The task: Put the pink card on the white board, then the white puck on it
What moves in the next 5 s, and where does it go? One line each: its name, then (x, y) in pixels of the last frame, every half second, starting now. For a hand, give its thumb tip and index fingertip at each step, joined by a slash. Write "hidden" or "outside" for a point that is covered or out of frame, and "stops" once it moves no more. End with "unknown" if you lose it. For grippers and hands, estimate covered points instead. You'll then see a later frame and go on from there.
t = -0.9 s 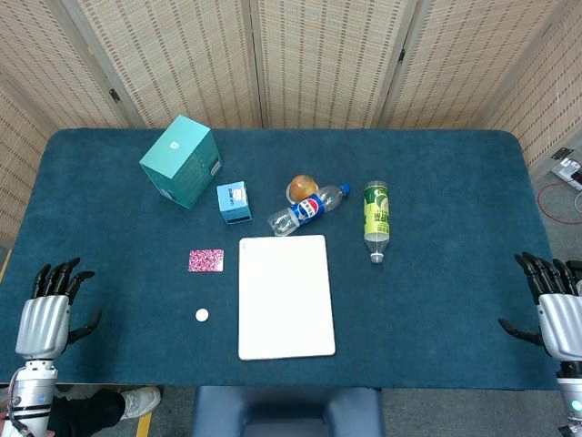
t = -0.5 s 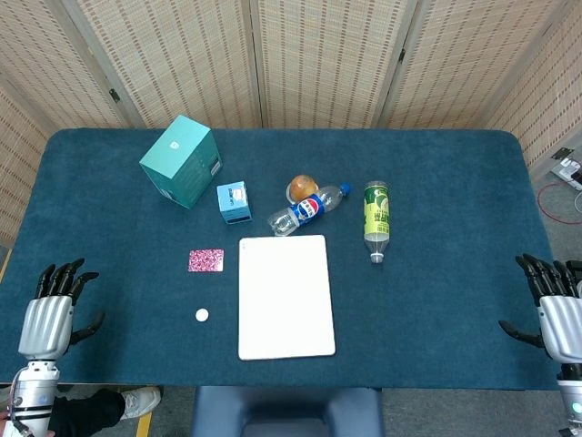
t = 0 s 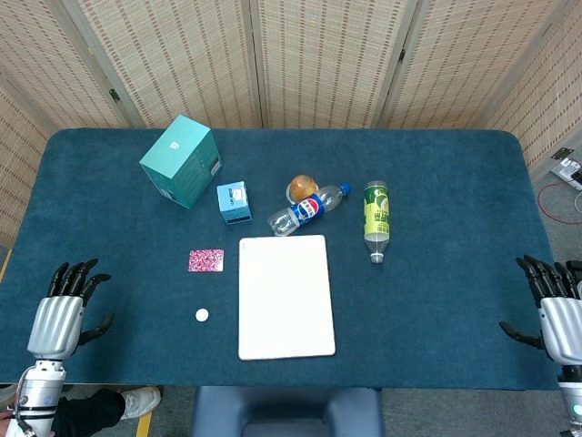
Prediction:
pink patterned card: (206, 260) (206, 260) (206, 260) (206, 260) (206, 260) (206, 260) (206, 260) (208, 260) (229, 267) (255, 280) (264, 286)
left robot hand: (112, 315)/(110, 277) (154, 291)/(159, 256) (189, 275)/(197, 241) (202, 274)/(211, 241) (205, 273)/(212, 244) (206, 273)/(211, 246) (206, 273)/(211, 247) (208, 273)/(213, 246) (225, 281)/(235, 252) (248, 293)/(261, 263) (252, 299)/(268, 267)
right robot hand: (500, 323)/(517, 259) (502, 323)/(519, 259) (506, 324)/(525, 259) (507, 323)/(526, 259) (509, 324)/(527, 259) (509, 325)/(528, 260) (509, 325)/(528, 260) (508, 324)/(527, 260) (509, 325)/(527, 261) (511, 326)/(530, 262) (511, 327)/(531, 262)

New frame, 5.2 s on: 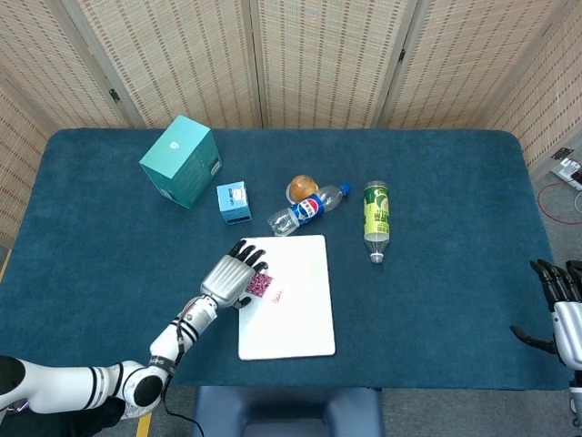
small white puck: hidden (202, 315) (202, 315) (202, 315) (202, 315) (205, 313) (213, 308) (247, 299) (266, 290) (271, 289) (271, 289)
left robot hand: (250, 300)/(267, 266) (216, 311)/(230, 283) (201, 320)/(214, 294) (200, 324)/(211, 298) (200, 323)/(210, 299) (203, 321)/(213, 297) (209, 315)/(221, 292) (243, 307)/(257, 283) (263, 298)/(277, 274) (266, 295)/(285, 265) (224, 277)/(235, 240)
right robot hand: (511, 327)/(531, 262) (507, 326)/(525, 262) (504, 325)/(521, 261) (503, 325)/(520, 261) (503, 326)/(520, 261) (502, 325)/(519, 261) (500, 324)/(517, 260) (505, 326)/(522, 261) (509, 327)/(529, 262) stops

